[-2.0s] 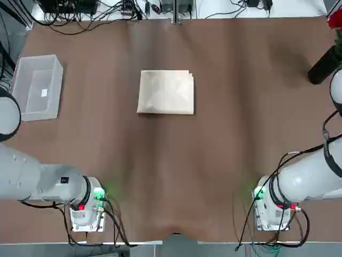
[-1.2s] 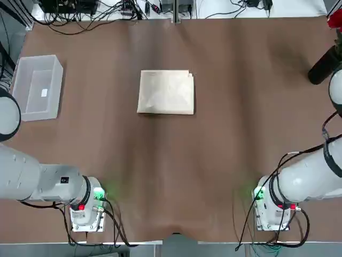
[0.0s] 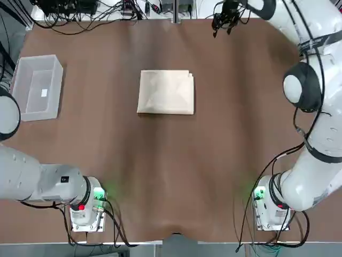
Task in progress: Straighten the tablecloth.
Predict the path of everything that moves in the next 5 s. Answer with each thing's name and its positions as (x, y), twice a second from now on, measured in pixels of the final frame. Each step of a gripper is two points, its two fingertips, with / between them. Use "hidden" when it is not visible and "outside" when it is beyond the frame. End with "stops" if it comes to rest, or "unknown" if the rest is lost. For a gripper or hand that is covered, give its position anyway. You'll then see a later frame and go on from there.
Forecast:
left gripper: outside (56, 22)/(73, 21) (76, 31)/(93, 32) (97, 45)/(113, 46) (113, 56)/(127, 57) (125, 67)/(137, 67) (133, 74)/(144, 73) (139, 75)/(147, 75) (142, 74)/(151, 74) (143, 74)/(153, 76) (145, 75)/(153, 78)
right gripper: (215, 37)/(229, 34) (205, 46)/(218, 42) (198, 53)/(210, 49) (190, 60)/(203, 57) (185, 65)/(198, 64) (184, 68)/(196, 68) (184, 70)/(196, 70) (183, 71)/(195, 71) (182, 72)/(193, 72) (183, 74)/(190, 74) (183, 74)/(188, 74)

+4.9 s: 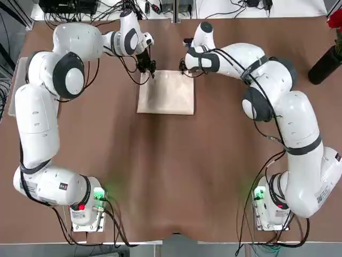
cream tablecloth: (166, 92) (167, 92) (167, 93) (167, 93) (167, 94) (167, 94) (167, 95) (167, 96) (168, 99) (169, 103) (170, 111)
left gripper: (144, 74)/(153, 78) (148, 77)/(152, 79) (148, 80)/(150, 81) (149, 83)/(151, 84) (150, 88)/(152, 89) (152, 92)/(153, 93) (155, 100)/(157, 100) (154, 113)/(156, 114) (153, 123)/(154, 124) (153, 130)/(155, 130) (150, 130)/(157, 134)

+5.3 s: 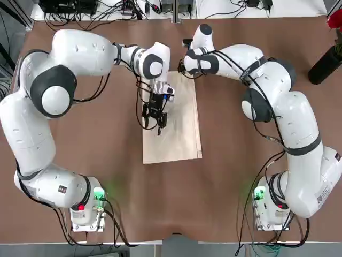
left gripper: (146, 128)/(159, 135) (139, 91)/(153, 94) (121, 50)/(137, 49) outside outside outside (48, 20)/(63, 15) (47, 20)/(62, 15) (47, 19)/(61, 14) outside outside
right gripper: (182, 73)/(184, 74) (182, 72)/(184, 73) (184, 68)/(189, 68) (188, 61)/(198, 62) (193, 60)/(207, 61) (197, 67)/(211, 69) (196, 79)/(208, 84) (193, 88)/(205, 94) (192, 99)/(204, 104) (191, 104)/(202, 107) (189, 107)/(199, 110)

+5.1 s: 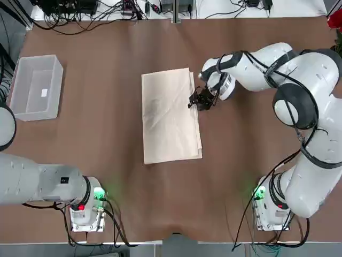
right gripper: (189, 107)/(199, 110) (189, 107)/(198, 110) (189, 108)/(197, 110) (190, 108)/(196, 109) (192, 104)/(197, 106) (192, 102)/(198, 104) (191, 102)/(197, 104) (190, 103)/(196, 105) (189, 104)/(195, 106) stops

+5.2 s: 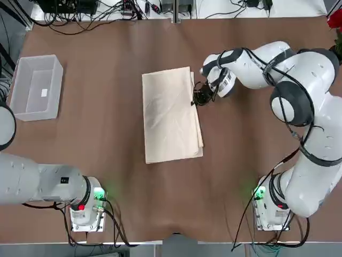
cream tablecloth: (172, 116) (175, 114) (179, 112) (182, 111) (186, 110) (190, 110) (194, 110) (199, 111) (203, 113) (208, 114) (211, 115)
right gripper: (191, 104)/(192, 105) (195, 103)/(196, 104) (199, 101)/(200, 103) (203, 100)/(204, 101) (207, 99)/(208, 101) (210, 99)/(211, 101) (215, 100)/(216, 102) (219, 102)/(220, 103) (223, 103)/(224, 104) (228, 104)/(229, 105) (231, 104)/(232, 106)

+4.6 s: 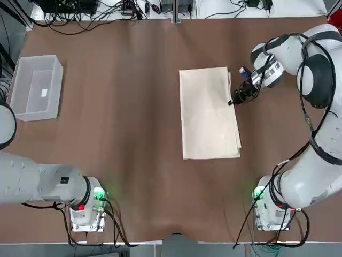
cream tablecloth: (208, 114) (212, 115) (215, 116) (218, 116) (222, 115) (226, 115) stops
right gripper: (229, 104)/(230, 105) (232, 104)/(233, 106) (235, 105)/(236, 106) (236, 104)/(238, 105) (238, 102)/(239, 103) (239, 100)/(241, 102) (241, 94)/(247, 97) (242, 93)/(249, 96) (244, 93)/(251, 95) (243, 95)/(251, 96) (241, 98)/(250, 98)

